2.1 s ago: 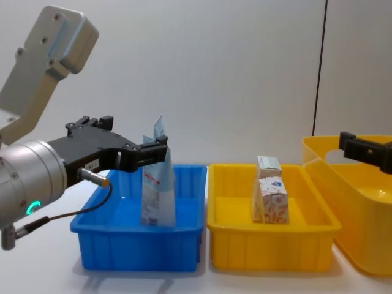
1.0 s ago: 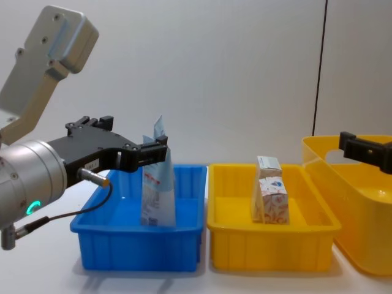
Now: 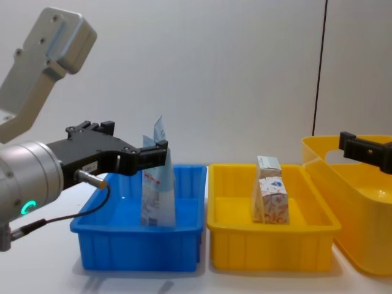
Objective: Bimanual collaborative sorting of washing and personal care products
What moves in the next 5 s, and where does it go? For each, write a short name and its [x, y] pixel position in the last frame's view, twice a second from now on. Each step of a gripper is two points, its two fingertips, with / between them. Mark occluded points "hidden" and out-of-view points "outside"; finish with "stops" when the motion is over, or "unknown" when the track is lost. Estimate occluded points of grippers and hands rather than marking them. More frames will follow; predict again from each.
blue and white cleanser tube: [158, 192] [158, 192] [158, 192] [158, 192] [158, 192] [160, 192] [158, 192] [154, 192] [151, 193] [145, 192] [141, 187]
left gripper: [110, 128]/[164, 148] [119, 146]/[172, 162] [136, 156]/[189, 170] [150, 163]/[202, 175] [148, 173]/[201, 185] [146, 179]/[195, 188] [140, 189]/[181, 195] [140, 191]/[173, 196] [140, 188]/[165, 192] [132, 177]/[153, 181] [127, 167]/[143, 170]

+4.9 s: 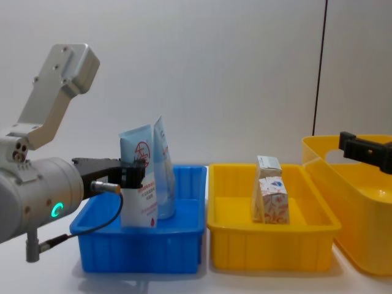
blue and white cleanser tube: [138, 186] [151, 190] [146, 145] [159, 115] [171, 85] [199, 121] [223, 151] [227, 159] [228, 161] stops
left gripper: [125, 166]/[141, 169] [136, 170]/[151, 173] [132, 122]/[145, 123] [145, 91]/[158, 91] [159, 60]/[171, 59] [190, 92]/[201, 92] [216, 118]/[226, 121] [221, 126]/[231, 129] stops
right gripper: [343, 141]/[391, 132] [343, 141]/[391, 132] [343, 141]/[391, 132] [343, 141]/[391, 132] [343, 141]/[391, 132] [342, 140]/[391, 132] [338, 141]/[389, 133] [325, 147]/[375, 138] [301, 189]/[342, 175] [277, 211]/[316, 190] [241, 200]/[283, 176]

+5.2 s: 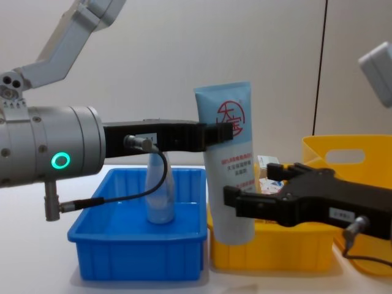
blue and white cleanser tube: [228, 162] [228, 162] [227, 162] [228, 162] [234, 156] [263, 114] [323, 51] [366, 24] hidden hidden hidden
left gripper: [223, 128]/[233, 131] [223, 128]/[233, 131] [223, 128]/[233, 131] [221, 128]/[235, 131] [213, 127]/[243, 132] [202, 127]/[250, 132] stops
right gripper: [226, 196]/[269, 171] [207, 193]/[252, 169] [202, 189]/[241, 169] [207, 185]/[232, 172] [217, 176]/[236, 166] [245, 135]/[264, 128] [303, 73]/[322, 71] [346, 45]/[366, 44] outside outside outside

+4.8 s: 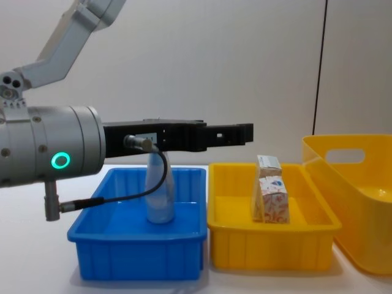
blue and white cleanser tube: hidden [391, 175] [391, 181] [390, 183] hidden [391, 183] [391, 183] [391, 183] [391, 183] [391, 183] hidden
left gripper: [201, 127]/[252, 132] [201, 127]/[252, 132] [201, 127]/[252, 132] [201, 127]/[252, 132] [201, 127]/[252, 132] [189, 127]/[240, 135] [158, 128]/[210, 142] [130, 128]/[182, 147] [113, 125]/[166, 145] [109, 123]/[163, 144] [109, 123]/[163, 144]
right gripper: outside [390, 172]/[391, 168] [384, 170]/[391, 162] [381, 134]/[391, 127] [381, 91]/[391, 87] [378, 83]/[391, 79] [367, 103]/[391, 97] [356, 122]/[391, 115] [345, 138]/[391, 129] [338, 140]/[390, 132] [314, 143]/[370, 136]

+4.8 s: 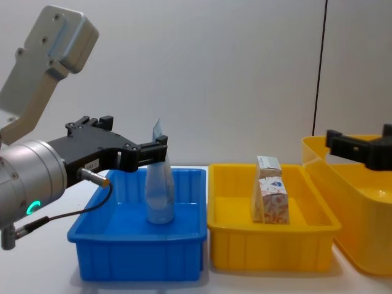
pink floral soap box: [274, 209] [274, 209] [274, 209] [274, 209] [274, 209] [274, 209] [273, 209] [271, 208] [268, 181] [286, 124] hidden
right gripper: [330, 138]/[386, 132] [290, 149]/[344, 142] [266, 170]/[319, 161] [254, 185]/[306, 175] [248, 198]/[300, 186] [248, 204]/[295, 192] [252, 204]/[290, 195] [259, 202]/[285, 196] [258, 174]/[282, 169] [278, 116]/[299, 112] outside

